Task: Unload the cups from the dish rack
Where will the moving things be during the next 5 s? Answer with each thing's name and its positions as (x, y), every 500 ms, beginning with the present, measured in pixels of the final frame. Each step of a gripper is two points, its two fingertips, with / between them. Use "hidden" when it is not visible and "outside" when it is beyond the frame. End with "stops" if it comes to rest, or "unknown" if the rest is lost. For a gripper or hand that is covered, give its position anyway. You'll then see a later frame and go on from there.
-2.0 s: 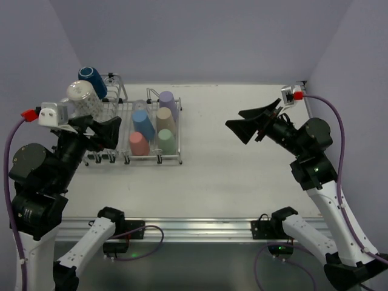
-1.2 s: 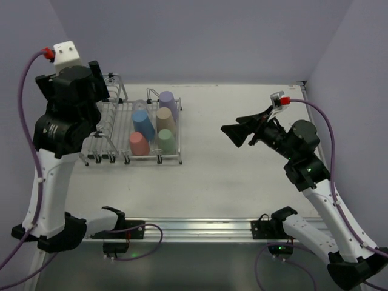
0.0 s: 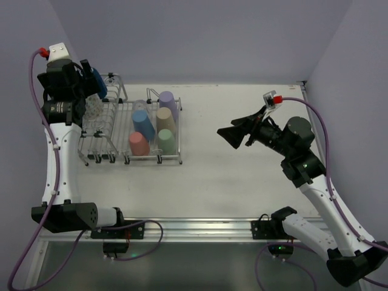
robot's left gripper: (64, 91)/(90, 82) (66, 90)/(92, 82) (67, 91)/(93, 84) (66, 91)/(92, 83) (65, 92)/(91, 84) (65, 92)/(91, 84) (65, 93)/(90, 85) (65, 101)/(90, 91) (65, 95)/(91, 86) (65, 92)/(91, 83) (68, 93)/(88, 86)
robot's right gripper: (218, 129)/(231, 121) (216, 130)/(229, 122) (216, 130)/(228, 122) (215, 131)/(227, 122) (215, 131)/(227, 123) (214, 131)/(226, 122) (214, 131)/(226, 123) (203, 133)/(213, 124) (185, 134)/(194, 124) stops

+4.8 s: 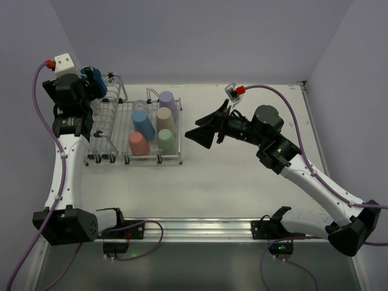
white patterned mug with orange interior: (85, 100) (85, 100) (85, 100) (85, 100) (85, 100) (84, 100) (89, 98) (105, 94) (123, 91) (134, 93) (141, 96)
robot's left gripper: (65, 94)/(90, 85) (66, 95)/(88, 86) (68, 98)/(91, 89) (69, 97)/(92, 88) (69, 99)/(92, 90) (69, 99)/(92, 90) (62, 96)/(86, 86) (83, 91)/(103, 82) (99, 84)/(116, 78) (110, 87)/(125, 82) (119, 91)/(132, 88)
robot's right gripper: (186, 133)/(195, 122) (186, 131)/(195, 120) (180, 130)/(189, 118) (180, 128)/(189, 117) (156, 125)/(165, 120) (142, 114)/(152, 114) (141, 114)/(150, 113) (140, 121)/(147, 121) (141, 123)/(145, 122) (144, 118)/(147, 115) (147, 113)/(148, 109)

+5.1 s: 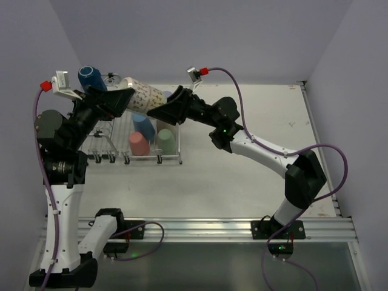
white patterned mug with orange interior: (143, 96) (152, 103) (175, 119) (203, 112) (221, 108) stops
robot's left gripper: (120, 92)/(132, 90) (127, 97)/(136, 96) (131, 97)/(139, 102) (127, 105)/(142, 112) (128, 127)/(148, 137) (133, 131)/(152, 141) (133, 130)/(153, 137) (127, 124)/(149, 128) (102, 91)/(129, 89) (77, 76)/(104, 70) (70, 77)/(96, 70)
robot's right gripper: (148, 112)/(147, 109) (153, 114)/(152, 113) (180, 112)/(179, 112) (201, 106)/(201, 106) (214, 101)/(216, 101) (215, 100)/(216, 99) (213, 105)/(214, 104) (211, 106)/(216, 104) (207, 91)/(227, 85) (205, 100)/(223, 94) (201, 102)/(217, 95)

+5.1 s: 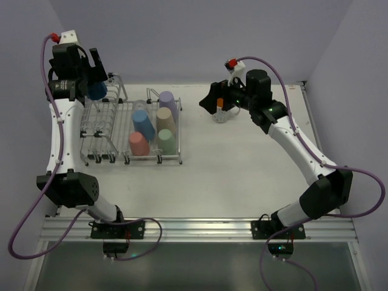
dark blue mug: (93, 83) (93, 83) (93, 83) (93, 83) (100, 83) (119, 88) (155, 104) (155, 112) (157, 113) (160, 114) (163, 114)
robot's left gripper: (76, 78)/(100, 72) (76, 77)/(101, 71) (79, 80)/(102, 74) (82, 83)/(103, 78) (85, 89)/(106, 83) (107, 87)/(126, 83) (154, 103)/(162, 105) (156, 110)/(159, 116) (157, 113)/(161, 115) (159, 114)/(163, 115) (167, 116)/(169, 117)
robot's right gripper: (200, 102)/(216, 95) (197, 105)/(213, 97) (195, 106)/(211, 98) (194, 108)/(209, 99) (192, 108)/(206, 101) (187, 116)/(196, 112) (182, 117)/(182, 112) (171, 126)/(172, 119) (171, 132)/(178, 120) (174, 133)/(179, 119) (165, 130)/(165, 126)

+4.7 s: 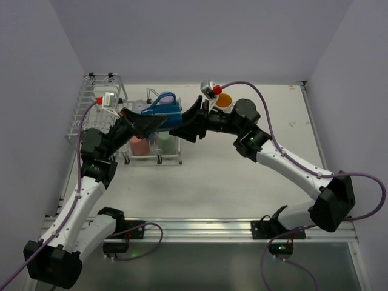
dark blue mug: (162, 115) (164, 114) (175, 118) (208, 109) (242, 98) (262, 93) (258, 105) (256, 109) stops
robot's left gripper: (163, 115)/(166, 116) (168, 116)/(169, 117) (164, 117)/(169, 120) (155, 110)/(165, 116) (132, 118)/(151, 125) (140, 133)/(159, 141) (145, 137)/(164, 147) (143, 137)/(163, 146) (142, 136)/(162, 143) (147, 127)/(167, 130) (154, 132)/(175, 135)
robot's right gripper: (169, 131)/(171, 123) (164, 129)/(164, 127) (176, 128)/(176, 127) (198, 118)/(198, 117) (242, 95)/(243, 95) (254, 88)/(256, 89) (250, 107)/(251, 107) (248, 105)/(251, 105) (244, 96)/(258, 97) (243, 96)/(260, 98) (232, 109)/(247, 110)

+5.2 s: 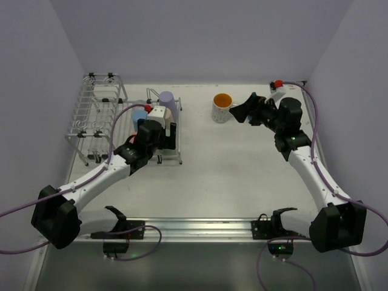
light green cup: (167, 142) (167, 142) (171, 132) (182, 130) (189, 130) (213, 125) (260, 117) (281, 116) stops
robot's left gripper: (154, 133)/(174, 136) (158, 135)/(171, 136) (156, 124)/(169, 126) (168, 126)/(176, 129) (175, 129)/(180, 133) (158, 124)/(175, 131) (146, 139)/(166, 148) (145, 142)/(165, 151) (145, 142)/(165, 151) (145, 141)/(165, 150) (138, 141)/(160, 146)
robot's right gripper: (231, 109)/(245, 110) (227, 110)/(242, 111) (215, 122)/(224, 120) (199, 138)/(200, 133) (193, 134)/(193, 133) (199, 122)/(199, 121) (256, 121)/(257, 121) (278, 107)/(279, 108) (274, 115)/(275, 115) (270, 112)/(281, 116) (263, 101)/(280, 109)

